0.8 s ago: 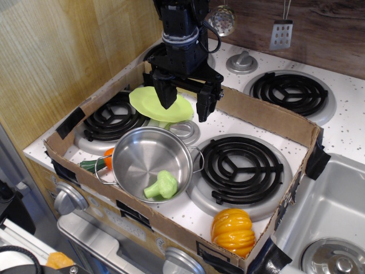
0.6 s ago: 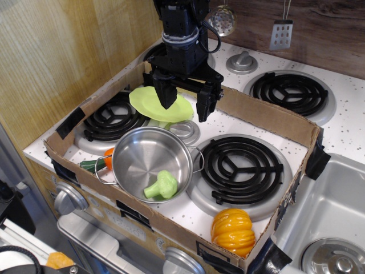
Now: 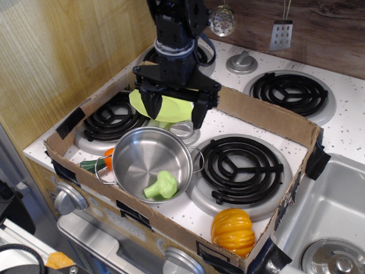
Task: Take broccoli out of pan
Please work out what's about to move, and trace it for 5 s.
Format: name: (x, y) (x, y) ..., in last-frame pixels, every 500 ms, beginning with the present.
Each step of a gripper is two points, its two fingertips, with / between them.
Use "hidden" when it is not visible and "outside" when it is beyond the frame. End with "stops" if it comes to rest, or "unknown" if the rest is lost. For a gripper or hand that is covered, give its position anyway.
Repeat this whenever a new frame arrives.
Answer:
green toy broccoli: (163, 186) (163, 186) (163, 186) (163, 186) (163, 186) (163, 186) (162, 186) (159, 166) (141, 128) (125, 110) (124, 108)
black robot gripper: (153, 119)/(197, 129) (143, 133)/(188, 131) (136, 150)/(180, 138) (136, 171)/(175, 152) (137, 188)/(174, 164) (139, 197)/(175, 174) (141, 198)/(175, 178) (139, 177)/(173, 160) (119, 138)/(155, 125) (103, 119)/(140, 109) (104, 116)/(140, 107)

